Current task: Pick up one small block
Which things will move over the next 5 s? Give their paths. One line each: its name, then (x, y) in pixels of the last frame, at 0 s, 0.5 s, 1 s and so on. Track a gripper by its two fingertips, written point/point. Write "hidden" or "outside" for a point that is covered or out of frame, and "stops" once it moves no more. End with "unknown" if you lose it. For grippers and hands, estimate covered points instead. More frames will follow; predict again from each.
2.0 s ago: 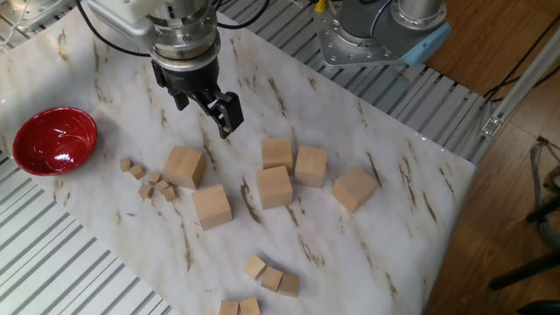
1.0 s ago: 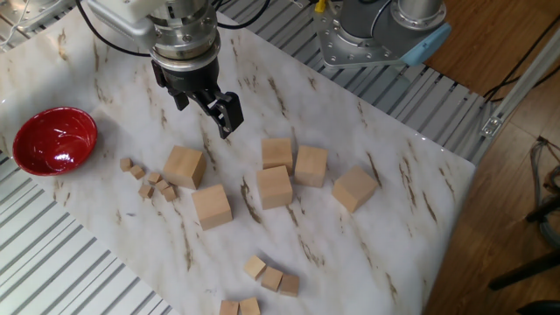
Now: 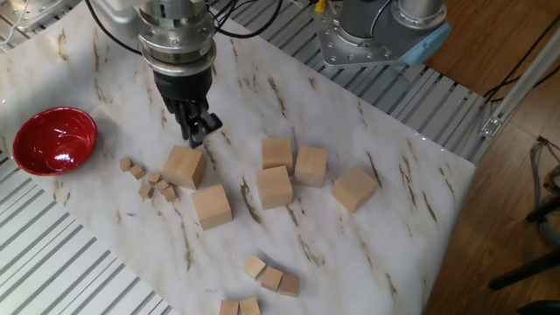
gripper: (194, 141)/(194, 140) (192, 144)/(191, 143) (187, 142)/(186, 142) (180, 139)/(180, 139) (181, 135)/(180, 134) (189, 149)/(189, 149) (184, 150)/(183, 150) (188, 149)/(188, 149) (190, 149)/(190, 149) (184, 140)/(184, 139) (188, 135)/(188, 135)

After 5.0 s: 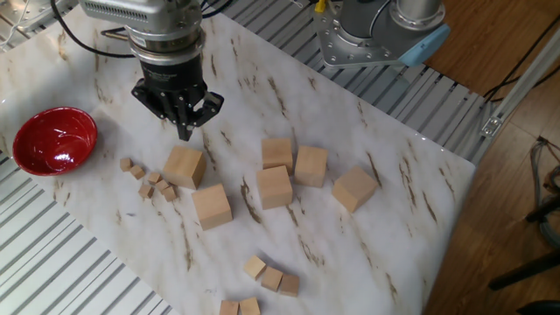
gripper: (189, 135)/(188, 135) (187, 132)/(186, 132) (188, 153)/(188, 153) (203, 221)/(202, 221) (226, 253)/(226, 254) (254, 249)/(253, 249) (271, 245)/(247, 264) (266, 252)/(240, 279) (262, 256)/(239, 283) (275, 255)/(249, 280) (273, 256)/(253, 274)

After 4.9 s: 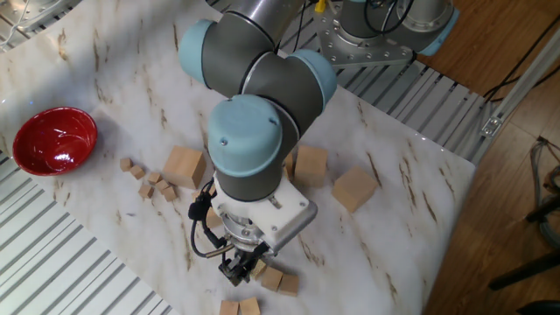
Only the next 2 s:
pale small wooden block: (256, 267) (261, 262) (252, 253) (242, 236) (233, 214)
gripper: (275, 254)/(250, 277) (268, 259)/(260, 266) (258, 255)/(252, 259) (249, 235)/(243, 240) (238, 211)/(231, 216)

